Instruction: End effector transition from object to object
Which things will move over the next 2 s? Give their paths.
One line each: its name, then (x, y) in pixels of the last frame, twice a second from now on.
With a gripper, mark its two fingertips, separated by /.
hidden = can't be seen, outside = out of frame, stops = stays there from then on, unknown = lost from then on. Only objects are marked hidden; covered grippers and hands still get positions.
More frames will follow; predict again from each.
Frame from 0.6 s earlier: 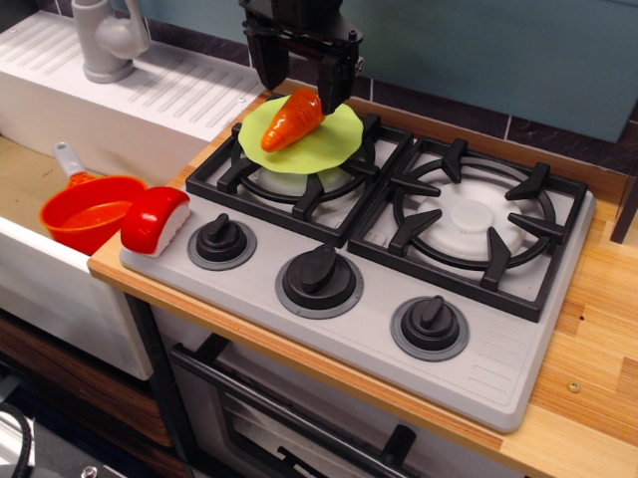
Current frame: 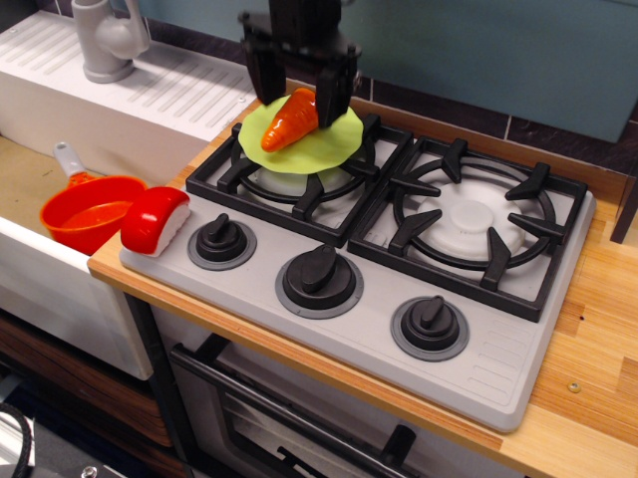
black gripper: (269, 103)/(327, 126) (243, 88)/(305, 112) (177, 106)/(234, 134) (138, 143)/(192, 175) (125, 173)/(177, 206)

